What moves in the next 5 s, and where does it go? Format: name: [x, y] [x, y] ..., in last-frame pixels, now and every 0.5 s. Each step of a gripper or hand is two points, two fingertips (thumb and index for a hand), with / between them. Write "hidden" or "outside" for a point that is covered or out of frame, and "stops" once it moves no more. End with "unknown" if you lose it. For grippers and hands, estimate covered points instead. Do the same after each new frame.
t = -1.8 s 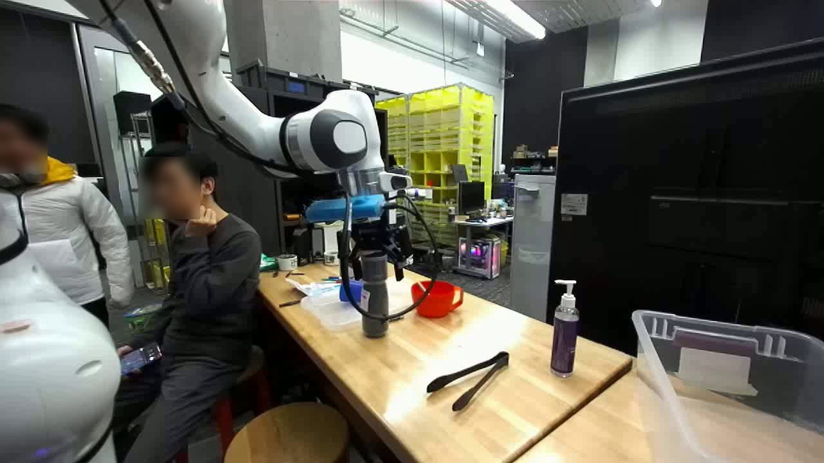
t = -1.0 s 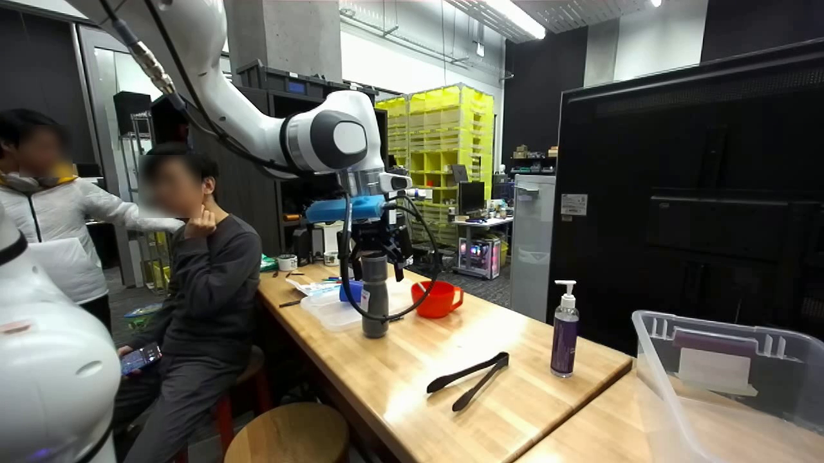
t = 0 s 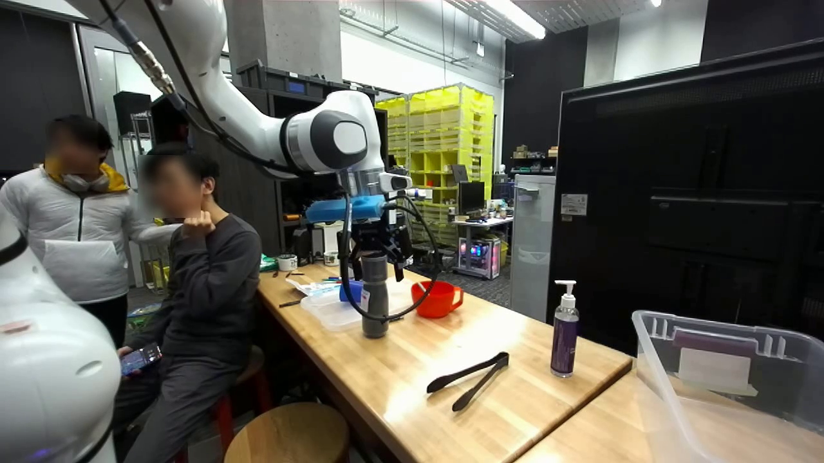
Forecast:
human hand on the right: [192, 221]/[202, 210] [182, 207]/[190, 194] outside outside outside outside outside outside outside outside outside
gripper: [400, 281]/[362, 281] [400, 282]/[362, 281] [411, 280]/[375, 277] [444, 293]/[407, 286] [477, 325]/[436, 310] [498, 340]/[452, 321] [506, 340]/[459, 321] [507, 340]/[459, 321] [505, 334]/[459, 314] [512, 306]/[467, 287] [519, 326]/[478, 307]

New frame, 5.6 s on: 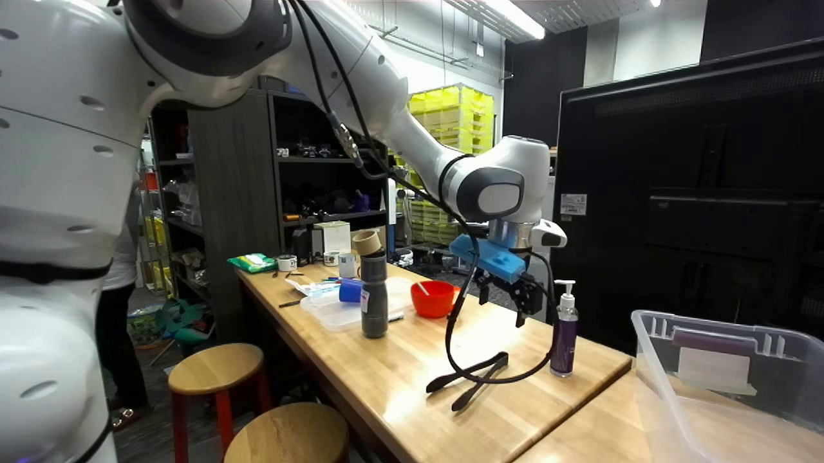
gripper: [518, 326]/[484, 305] [513, 340]/[480, 319] [512, 350]/[478, 330] [509, 365]/[476, 345] [498, 356]/[465, 337] [499, 365]/[466, 345] [501, 371]/[467, 351] [490, 372]/[457, 352] [487, 377]/[455, 356] stops

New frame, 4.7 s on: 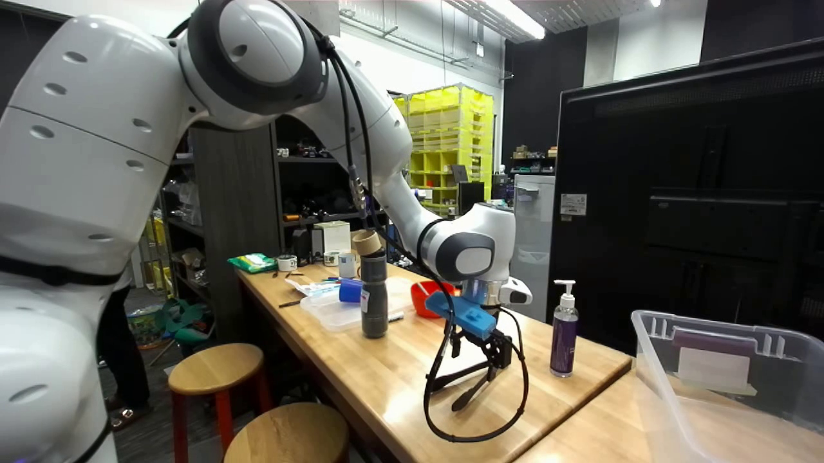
black tongs: [472, 377] [472, 377] [472, 377] [474, 377] [475, 378] [477, 378] [480, 378] [484, 370] [490, 360] [491, 344] [488, 317]
gripper: [489, 379]/[457, 358] [490, 379]/[457, 358] [490, 382]/[458, 361] [496, 393]/[463, 371] [504, 391]/[470, 370] [497, 387]/[472, 372] [488, 382]/[475, 375] [500, 378]/[489, 371] [509, 371]/[497, 363] [505, 347]/[493, 340] [503, 317]/[491, 311]

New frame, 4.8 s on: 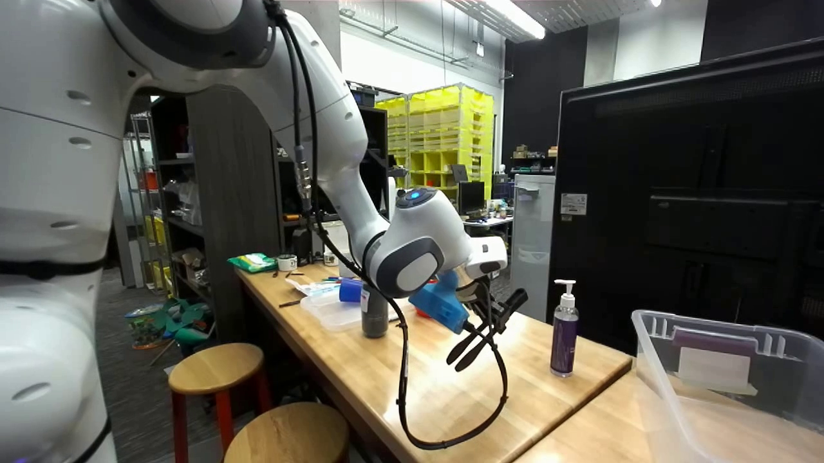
black tongs: [488, 329] [488, 299] [470, 281] [457, 272] [456, 271] [456, 271] [457, 271] [458, 270] [461, 266] [467, 237] [467, 218]
gripper: [502, 331]/[490, 324] [503, 299]/[492, 292] [483, 278]/[471, 271] [467, 272]/[458, 268] [467, 272]/[458, 268] [467, 272]/[458, 268] [467, 272]/[458, 268] [467, 272]/[458, 268] [472, 269]/[462, 264] [484, 234]/[474, 231] [475, 217]/[466, 213]

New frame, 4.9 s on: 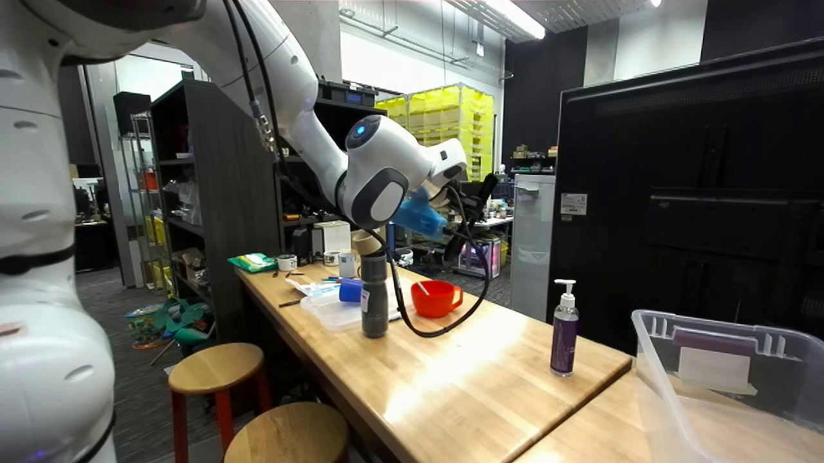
black tongs: [470, 219] [459, 215] [450, 212] [452, 212] [454, 212] [450, 204] [438, 198] [422, 196] [415, 193] [405, 186] [401, 174]
gripper: [481, 218]/[471, 215] [456, 212]/[449, 207] [457, 212]/[450, 207] [457, 213]/[450, 207] [459, 214]/[452, 208] [470, 202]/[461, 198] [445, 198]/[436, 195] [430, 193]/[421, 192] [425, 190]/[413, 189] [415, 182]/[404, 181] [409, 168]/[398, 167]

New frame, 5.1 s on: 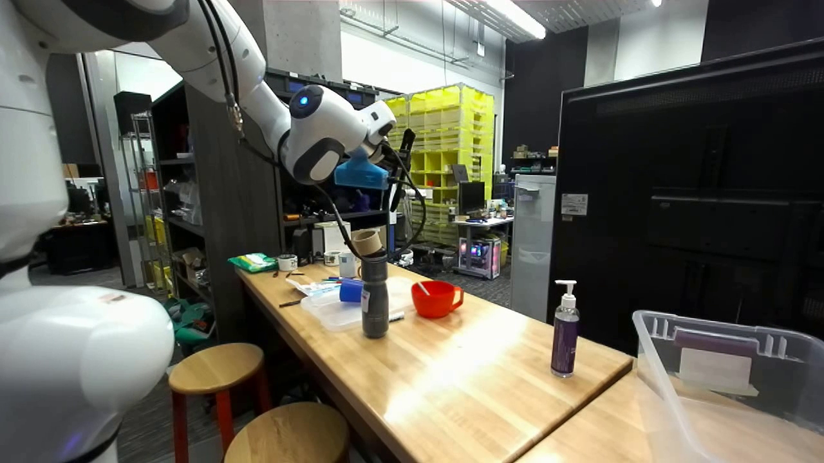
black tongs: [400, 172] [396, 180] [391, 188] [390, 183] [388, 180] [379, 188] [376, 193] [375, 188] [375, 192] [374, 196] [372, 199]
gripper: [409, 168]/[398, 167] [405, 176]/[395, 175] [400, 184]/[388, 183] [400, 179]/[389, 178] [401, 176]/[389, 176] [390, 183]/[379, 183] [387, 187]/[376, 188] [386, 181]/[374, 183] [388, 185]/[377, 186] [386, 190]/[375, 192] [384, 195]/[373, 196]

